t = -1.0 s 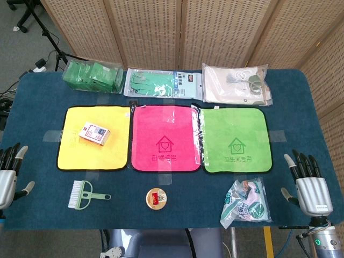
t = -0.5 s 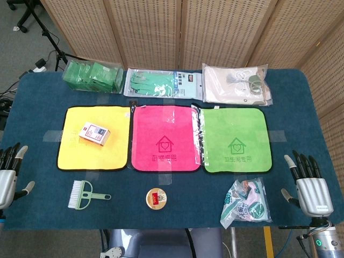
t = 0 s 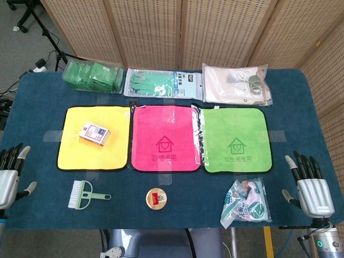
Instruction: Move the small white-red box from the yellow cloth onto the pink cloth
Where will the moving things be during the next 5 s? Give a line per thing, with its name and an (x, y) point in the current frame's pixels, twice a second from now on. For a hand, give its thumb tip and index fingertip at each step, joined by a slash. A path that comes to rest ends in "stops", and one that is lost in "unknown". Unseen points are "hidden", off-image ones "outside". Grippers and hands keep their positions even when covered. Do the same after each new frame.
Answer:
small white-red box: (95, 133) (95, 133) (95, 133) (95, 133) (95, 133) (95, 133) (95, 133) (95, 133) (97, 134) (106, 135) (117, 138)
left robot hand: (35, 183)/(29, 147) (36, 184)/(29, 148) (45, 183)/(35, 147) (54, 167)/(46, 137) (58, 147)/(48, 123) (68, 144)/(59, 124) (76, 144)/(68, 125) (83, 144)/(75, 125) (91, 145)/(84, 125) (102, 147)/(96, 126) (112, 151)/(107, 128)
right robot hand: (283, 190)/(286, 156) (281, 191)/(284, 157) (282, 191)/(284, 157) (280, 191)/(282, 157) (279, 191)/(281, 157) (278, 191)/(281, 157) (277, 191)/(279, 158) (276, 192)/(276, 159) (274, 193)/(274, 159) stops

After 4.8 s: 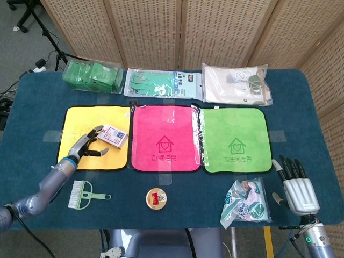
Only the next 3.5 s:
small white-red box: (113, 137) (123, 141) (134, 145) (146, 149) (154, 151) stops
left robot hand: (108, 149)/(103, 127) (118, 153)/(114, 131) (129, 157)/(125, 134) (140, 161)/(139, 137) (140, 157)/(138, 131) (107, 146)/(105, 117) (76, 165)/(78, 134) (60, 186)/(63, 154)
right robot hand: (273, 193)/(273, 160) (273, 193)/(272, 160) (272, 194)/(271, 161) (270, 195)/(269, 162) (269, 197)/(267, 164) (271, 196)/(270, 163) (274, 195)/(273, 161) (275, 195)/(274, 161)

